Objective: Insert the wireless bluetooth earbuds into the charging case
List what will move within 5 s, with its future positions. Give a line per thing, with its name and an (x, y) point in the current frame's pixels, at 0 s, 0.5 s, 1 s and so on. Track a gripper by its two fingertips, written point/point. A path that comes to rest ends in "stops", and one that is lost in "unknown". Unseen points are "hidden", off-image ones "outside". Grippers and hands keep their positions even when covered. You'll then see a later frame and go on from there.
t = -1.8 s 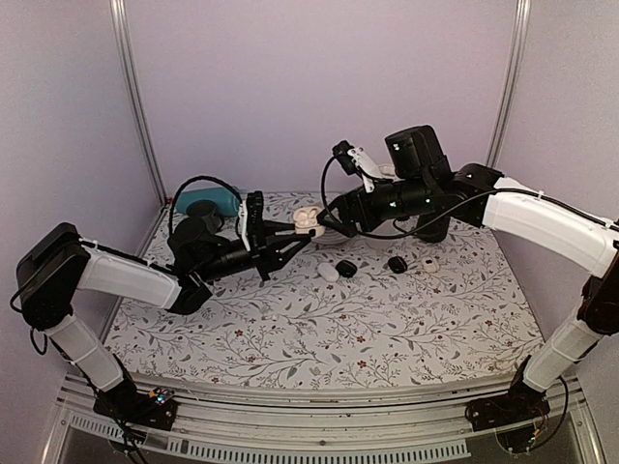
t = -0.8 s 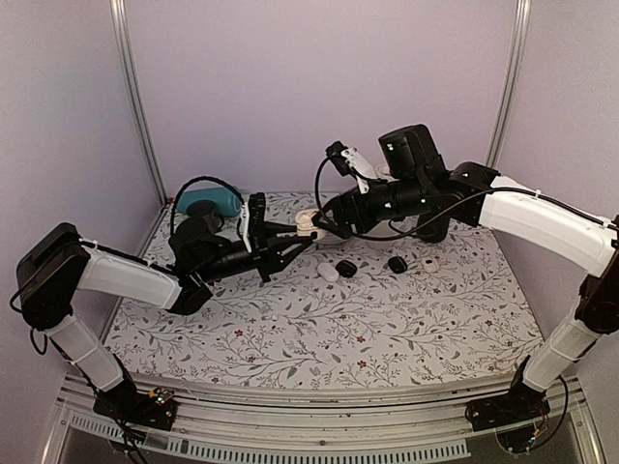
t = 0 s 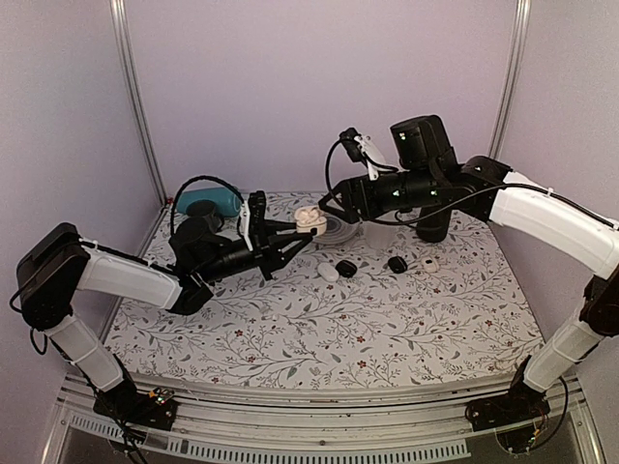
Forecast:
robot's right gripper: (320, 205)/(342, 198) (318, 189)/(335, 190) (318, 202)/(337, 202) (313, 212)/(335, 210) (317, 212)/(334, 210) (319, 209)/(332, 207) (319, 209)/(330, 206) (316, 212)/(329, 206) (322, 204)/(340, 200) (330, 209)/(344, 207) (331, 203)/(343, 202)

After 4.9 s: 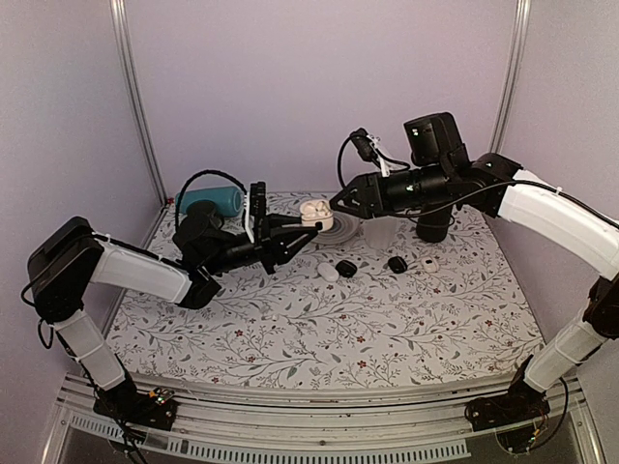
robot's right gripper: (331, 204)/(344, 203) (328, 207)/(340, 206) (328, 212)/(340, 211) (329, 209)/(340, 208) (335, 189)/(343, 189) (333, 204)/(339, 203) (330, 206)/(335, 205) (327, 209)/(333, 208) (320, 212)/(328, 210) (316, 211)/(327, 208) (315, 211)/(325, 208)

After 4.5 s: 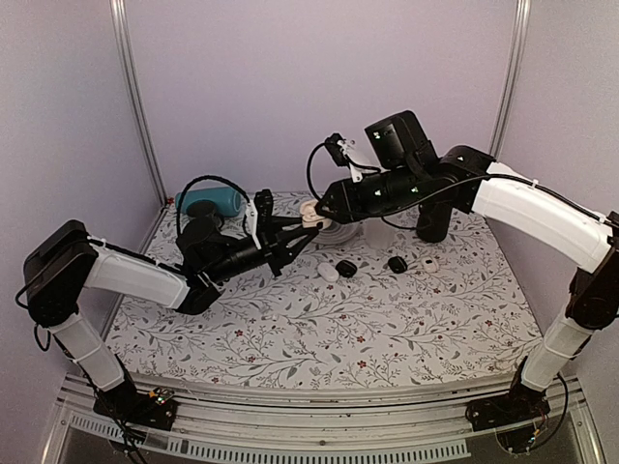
white charging case: (315, 216) (315, 216) (315, 216) (314, 217) (313, 219) (312, 227) (317, 240) (323, 252) (330, 266) (340, 279) (349, 283)
white earbud: (321, 214) hidden hidden hidden (320, 218) (319, 227) (324, 240) (329, 254) (337, 268) (347, 281) (355, 285)
robot's left gripper: (313, 223)/(317, 230) (313, 224)/(317, 231) (312, 222)/(316, 229) (312, 222)/(316, 228) (311, 227)/(315, 233) (309, 234)/(313, 241) (312, 248)/(316, 257) (318, 258)/(322, 267) (323, 268)/(327, 277) (336, 284)/(339, 292) (344, 288)/(347, 296)
robot's right gripper: (316, 211)/(327, 208) (315, 211)/(326, 208) (317, 212)/(326, 210) (318, 210)/(325, 209) (326, 213)/(331, 212) (332, 223)/(336, 223) (336, 242)/(340, 244) (338, 252)/(342, 254) (344, 264)/(349, 266) (356, 278)/(361, 280) (362, 282)/(367, 284)

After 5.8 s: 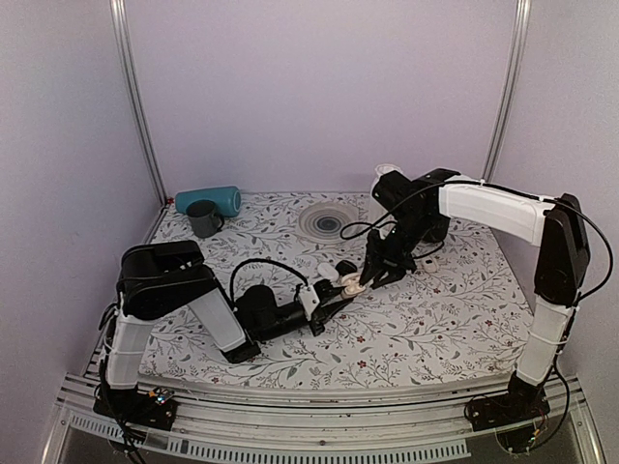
white charging case: (352, 285) (350, 286) (338, 283) (313, 271) (300, 258) (293, 247) (289, 243) (287, 241) (287, 241) (287, 240) (286, 236)
white earbud: (359, 287) (357, 287) (344, 283) (320, 269) (306, 256) (300, 245) (295, 241) (294, 239) (294, 239) (294, 238) (293, 234)
robot's left gripper: (348, 291)/(352, 299) (348, 292)/(352, 300) (336, 287)/(340, 294) (302, 274)/(307, 279) (297, 260)/(303, 266) (288, 253)/(293, 259) (285, 249)/(290, 255) (284, 248)/(290, 254) (284, 248)/(290, 254) (285, 248)/(291, 253) (284, 243)/(289, 249)
robot's right gripper: (362, 283)/(372, 287) (361, 283)/(371, 286) (370, 273)/(381, 276) (360, 287)/(370, 288) (341, 276)/(350, 276) (336, 289)/(344, 287) (340, 288)/(346, 287) (350, 289)/(354, 288) (363, 288)/(371, 289) (349, 276)/(357, 277) (355, 285)/(365, 285)

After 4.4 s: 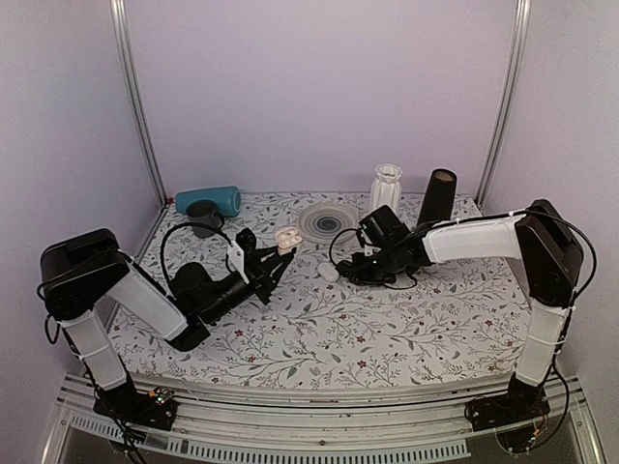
white charging case: (287, 241) (286, 236) (285, 235) (285, 234) (284, 234) (284, 233) (284, 233) (284, 233) (284, 233) (292, 230) (302, 227)
white earbud: (294, 239) (293, 234) (292, 233) (291, 232) (291, 232) (291, 231) (291, 231) (291, 231) (291, 232) (299, 229) (309, 226)
white earbud: (343, 295) (343, 295) (343, 295) (343, 295) (343, 295) (343, 295) (343, 295) (344, 291) (344, 242) (331, 216) (324, 206)
robot's left gripper: (285, 248)/(291, 254) (284, 244)/(289, 249) (283, 243)/(288, 249) (282, 242)/(287, 248) (282, 242)/(287, 248) (282, 242)/(287, 248) (282, 241)/(288, 247) (282, 241)/(287, 247) (280, 241)/(283, 247) (288, 237)/(291, 244) (298, 233)/(298, 240)
robot's right gripper: (352, 279)/(359, 279) (356, 285)/(365, 286) (351, 284)/(361, 285) (348, 286)/(358, 286) (347, 288)/(358, 285) (351, 288)/(361, 285) (351, 289)/(358, 287) (352, 290)/(357, 288) (344, 237)/(349, 236) (330, 202)/(333, 201) (319, 196)/(322, 194)

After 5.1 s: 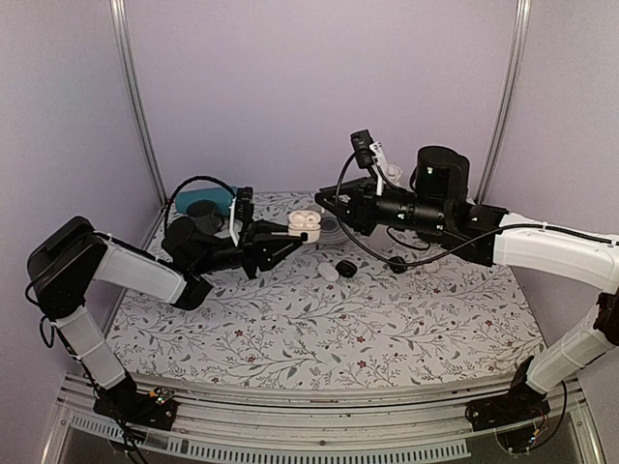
white charging case: (305, 226) (304, 229) (304, 231) (301, 228) (296, 221) (290, 214) (289, 212) (289, 210) (288, 207) (286, 205) (279, 203)
white earbud: (311, 225) (311, 227) (310, 229) (308, 226) hidden hidden hidden hidden hidden (292, 203) (285, 201)
white earbud: (322, 207) (315, 214) (309, 220) (306, 219) (300, 216) (295, 210) hidden hidden hidden (280, 206) (274, 205)
robot's left gripper: (300, 233)/(300, 240) (301, 240)/(298, 245) (300, 238)/(297, 242) (299, 235)/(296, 240) (294, 229)/(292, 235) (289, 222)/(288, 229) (290, 220)/(289, 227) (290, 220)/(290, 227) (289, 218)/(290, 225) (288, 215)/(290, 223) (286, 213)/(288, 222)
robot's right gripper: (316, 198)/(320, 195) (306, 203)/(309, 199) (302, 212)/(305, 208) (300, 217)/(304, 212) (299, 210)/(303, 206) (292, 204)/(297, 198) (288, 207)/(296, 198) (286, 211)/(299, 198) (285, 211)/(304, 194) (299, 198)/(320, 186) (308, 188)/(329, 179)

